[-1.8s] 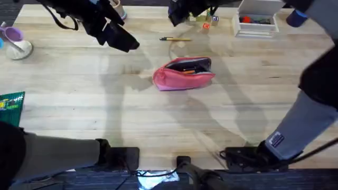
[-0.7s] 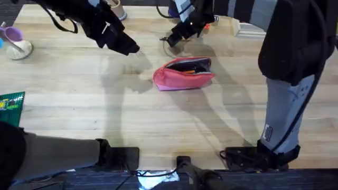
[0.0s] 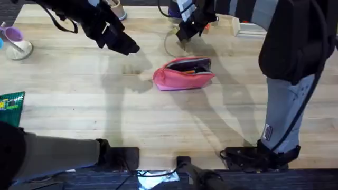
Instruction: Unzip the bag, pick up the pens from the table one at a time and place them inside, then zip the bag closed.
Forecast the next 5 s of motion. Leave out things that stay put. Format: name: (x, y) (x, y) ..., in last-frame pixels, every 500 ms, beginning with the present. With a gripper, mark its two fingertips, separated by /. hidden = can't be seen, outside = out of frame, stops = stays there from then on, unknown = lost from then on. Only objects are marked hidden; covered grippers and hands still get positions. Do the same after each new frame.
tan pen with black tip: (182, 36) (181, 35) (185, 14) (196, 15) (207, 15) (206, 32) (201, 53) hidden hidden hidden hidden
robot's right gripper: (182, 37)/(182, 37) (182, 35)/(182, 35) (188, 15)/(188, 15) outside (218, 14)/(218, 13) (217, 53)/(217, 53) (212, 62)/(212, 62) (202, 63)/(202, 63) (186, 70)/(186, 70) (187, 77)/(182, 62) (188, 80)/(181, 57)

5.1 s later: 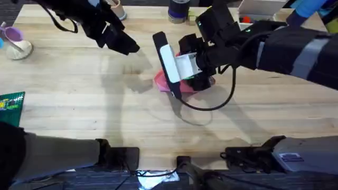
robot's left gripper: (125, 28)/(139, 45) (125, 30)/(138, 48) (117, 25)/(132, 56) (122, 36)/(131, 74) (141, 63)/(144, 93) (129, 67)/(138, 92) (128, 70)/(137, 94) stops
robot's right gripper: (189, 80)/(181, 56) (191, 75)/(192, 49) (196, 78)/(204, 50) (199, 67)/(218, 39) (199, 67)/(218, 39) (193, 68)/(215, 45) (184, 64)/(208, 59) (177, 66)/(202, 70) (158, 77)/(185, 77) (150, 75)/(177, 75) (146, 74)/(173, 74)

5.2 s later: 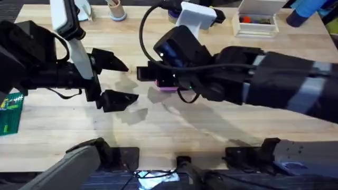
robot's left gripper: (128, 70)/(137, 94) (128, 70)/(137, 94) (128, 70)/(137, 94) (128, 70)/(137, 93) (128, 70)/(137, 93) (127, 71)/(136, 95) (116, 81)/(125, 104) (111, 76)/(120, 99) (121, 65)/(130, 88) (147, 60)/(152, 82) (158, 61)/(162, 80)
robot's right gripper: (147, 72)/(173, 73) (153, 69)/(166, 70) (156, 69)/(162, 69) (156, 65)/(161, 66) (159, 64)/(159, 64) (158, 58)/(158, 58) (158, 59)/(158, 59) stops

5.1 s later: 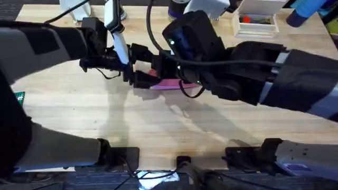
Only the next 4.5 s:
robot's left gripper: (159, 63)/(162, 78) (161, 70)/(161, 70) (161, 70)/(161, 71) (161, 71)/(161, 71) (161, 71)/(161, 71) (161, 71)/(161, 72) (160, 66)/(162, 77) (159, 62)/(164, 81) (146, 54)/(155, 74) (119, 47)/(141, 64)
robot's right gripper: (159, 61)/(159, 61) (171, 61)/(171, 61) (197, 56)/(197, 56) (232, 53)/(232, 53) (226, 64)/(226, 64) (228, 51)/(231, 51) (217, 44)/(242, 46) (216, 44)/(242, 46) (218, 42)/(244, 43) (228, 44)/(258, 39)

